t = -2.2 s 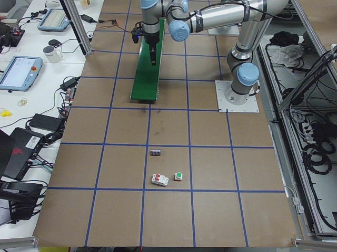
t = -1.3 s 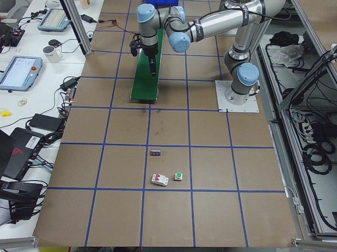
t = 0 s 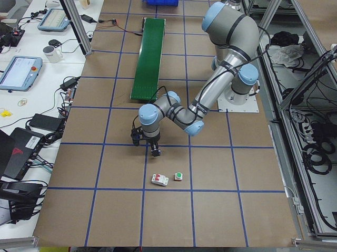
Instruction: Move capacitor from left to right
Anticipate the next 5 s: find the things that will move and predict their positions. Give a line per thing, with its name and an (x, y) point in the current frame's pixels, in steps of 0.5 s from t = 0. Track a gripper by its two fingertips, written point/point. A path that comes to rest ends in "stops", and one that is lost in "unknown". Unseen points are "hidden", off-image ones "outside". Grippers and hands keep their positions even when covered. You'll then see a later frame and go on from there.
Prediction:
dark cylindrical capacitor: (155, 153) (155, 153) (152, 143) (146, 123) (142, 108) (142, 99) (142, 91) (143, 87) (144, 84) (144, 80) (145, 75)
black two-finger gripper: (155, 155)/(155, 151) (156, 155)/(156, 152) (153, 145)/(153, 142) (146, 125)/(146, 122) (142, 111)/(142, 107) (142, 102)/(142, 98) (142, 93)/(142, 90) (144, 84)/(144, 81) (146, 74)/(146, 71) (148, 65)/(148, 62) (151, 58)/(151, 56)

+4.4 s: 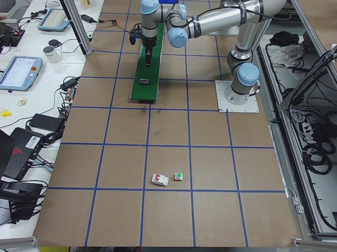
dark cylindrical capacitor: (144, 81) (145, 76) (146, 71) (147, 66) (147, 61) (148, 57) (149, 53) (149, 49) (150, 45) (150, 41) (151, 39)
black two-finger gripper: (148, 67)/(148, 64) (151, 60)/(151, 57) (153, 55)/(153, 52) (153, 56)/(153, 53) stops

